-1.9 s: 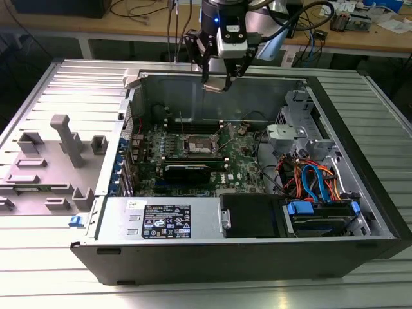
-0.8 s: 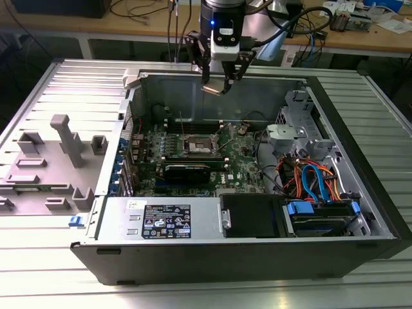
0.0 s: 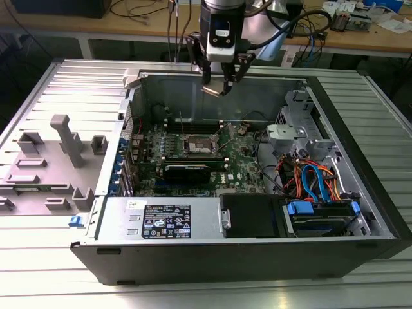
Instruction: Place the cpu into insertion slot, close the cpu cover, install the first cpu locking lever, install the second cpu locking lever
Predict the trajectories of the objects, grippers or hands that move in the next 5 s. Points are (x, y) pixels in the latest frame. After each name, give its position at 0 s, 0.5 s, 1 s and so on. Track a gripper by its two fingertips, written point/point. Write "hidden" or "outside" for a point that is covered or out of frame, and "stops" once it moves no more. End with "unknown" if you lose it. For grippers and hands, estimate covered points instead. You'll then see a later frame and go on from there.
gripper: (225, 92)/(207, 85) (224, 94)/(207, 86) (222, 95)/(205, 87) (221, 96)/(206, 87) (221, 97)/(206, 87) (221, 97)/(206, 87) (221, 97)/(206, 88) (221, 98)/(207, 89) stops

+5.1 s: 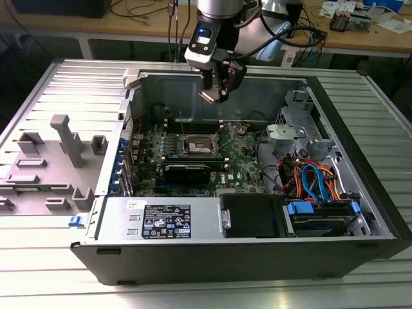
silver CPU chip: (213, 94) (213, 96) (213, 98) (213, 99) (213, 101) (212, 103) stops
gripper: (221, 101)/(208, 90) (221, 104)/(208, 93) (220, 105)/(209, 93) (220, 107)/(209, 95) (219, 109)/(209, 97) (217, 111)/(209, 98) (215, 113)/(208, 100) stops

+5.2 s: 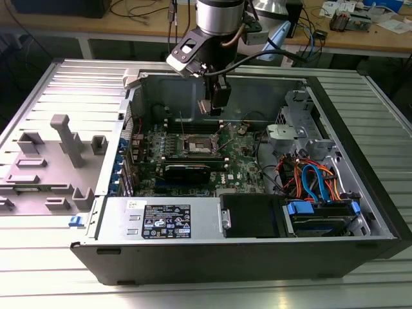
silver CPU chip: (210, 106) (210, 106) (210, 106) (210, 107) (210, 108) (209, 109) (208, 111) (208, 112) stops
gripper: (214, 115)/(210, 101) (214, 115)/(210, 101) (214, 115)/(210, 101) (214, 115)/(210, 102) (214, 117)/(210, 103) (214, 118)/(210, 105) (212, 121)/(209, 108) (209, 123)/(206, 109) stops

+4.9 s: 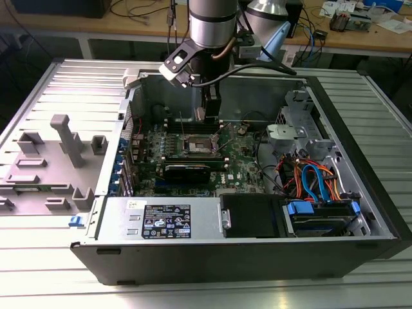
gripper: (208, 123)/(206, 109) (208, 124)/(206, 111) (208, 125)/(206, 112) (208, 126)/(206, 112) (208, 126)/(206, 112) (208, 126)/(207, 112) (211, 126)/(209, 113) (211, 127)/(209, 114) stops

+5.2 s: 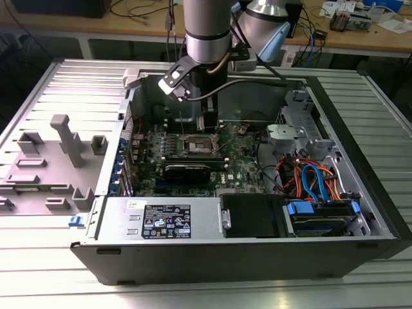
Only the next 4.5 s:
silver CPU chip: (208, 123) (205, 126) (204, 129) (204, 131) (204, 133) (204, 133) (204, 133) (204, 133) (204, 135) (203, 138)
gripper: (209, 132)/(208, 118) (206, 134)/(205, 121) (205, 139)/(204, 125) (205, 141)/(204, 128) (205, 141)/(204, 128) (205, 142)/(204, 128) (205, 142)/(204, 128) (205, 142)/(204, 128) (205, 143)/(204, 130) (204, 147)/(203, 134)

